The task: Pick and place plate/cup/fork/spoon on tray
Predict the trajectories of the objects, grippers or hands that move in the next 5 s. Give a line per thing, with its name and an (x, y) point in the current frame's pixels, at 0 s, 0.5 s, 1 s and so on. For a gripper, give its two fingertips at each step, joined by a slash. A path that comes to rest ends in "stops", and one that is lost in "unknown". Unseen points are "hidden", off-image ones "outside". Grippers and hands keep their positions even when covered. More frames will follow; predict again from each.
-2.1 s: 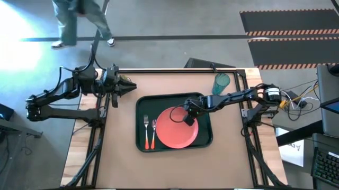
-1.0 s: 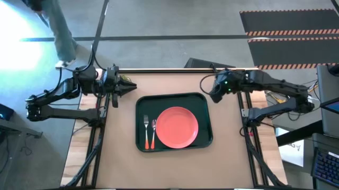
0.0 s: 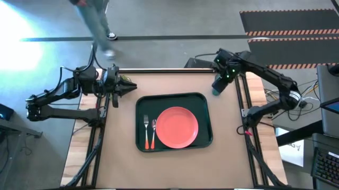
robot's right gripper: (218, 84)/(220, 83) (212, 85)/(213, 83) (211, 84)/(212, 82) (216, 83)/(217, 82) (215, 85)/(217, 84) (212, 86)/(213, 84) (214, 80)/(215, 78) (217, 80)/(218, 78) (217, 82)/(220, 78) (214, 83)/(216, 80) (213, 84)/(215, 82)

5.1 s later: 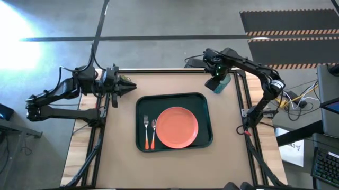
teal translucent cup: (222, 82) (219, 82) (210, 82) (200, 94) (195, 98) stops
robot's right gripper: (213, 84)/(215, 82) (214, 83)/(214, 83) (212, 83)/(212, 83) (203, 96)/(203, 96) (196, 101)/(196, 101) (195, 101)/(195, 101) (192, 100)/(192, 100) (193, 101)/(193, 101) (193, 101)/(193, 101) (198, 101)/(198, 101) (196, 101)/(196, 101)

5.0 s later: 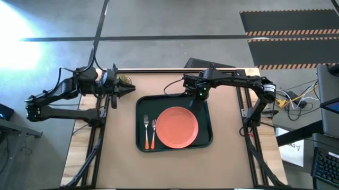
teal translucent cup: (195, 100) (196, 101) (196, 101) (196, 101) (196, 101) (196, 101) (197, 101) (198, 101) (200, 102) stops
robot's left gripper: (134, 87)/(134, 88) (134, 87)/(134, 88) (134, 87)/(134, 88) (134, 87)/(134, 88) (129, 96)/(130, 96) (122, 109)/(122, 109) (133, 115)/(133, 115) (138, 112)/(138, 112) (140, 109)/(140, 109) (140, 110)/(140, 110) (139, 95)/(139, 95)
robot's right gripper: (196, 101)/(196, 101) (194, 101)/(194, 100) (193, 103)/(194, 102) (194, 106)/(194, 104) (187, 100)/(187, 99) (203, 82)/(203, 82) (199, 86)/(199, 86) (198, 86)/(198, 86) (199, 88)/(199, 88) (200, 88)/(200, 88) (210, 82)/(210, 82)

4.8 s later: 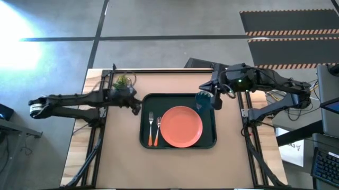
robot's left gripper: (142, 103)/(142, 103) (131, 95)/(131, 95) (124, 111)/(124, 111) (131, 106)/(131, 106) (138, 108)/(138, 108) (135, 108)/(135, 108) (129, 107)/(129, 107) (125, 108)/(125, 108) (124, 116)/(124, 116) (128, 115)/(128, 115) (128, 122)/(128, 122)
robot's right gripper: (203, 86)/(203, 86) (225, 81)/(225, 81) (226, 94)/(226, 94) (227, 99)/(227, 99) (227, 99)/(227, 99) (224, 106)/(224, 106) (223, 112)/(223, 112) (223, 111)/(223, 111) (222, 112)/(222, 112) (222, 112)/(222, 112) (223, 115)/(223, 115)

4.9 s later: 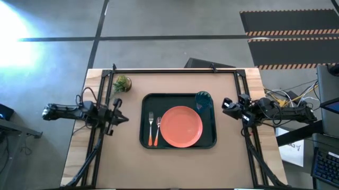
robot's right gripper: (222, 112)/(222, 112) (219, 126)/(218, 126) (222, 129)/(222, 129) (222, 115)/(222, 115) (223, 115)/(223, 115) (214, 120)/(214, 120) (213, 122)/(213, 122) stops

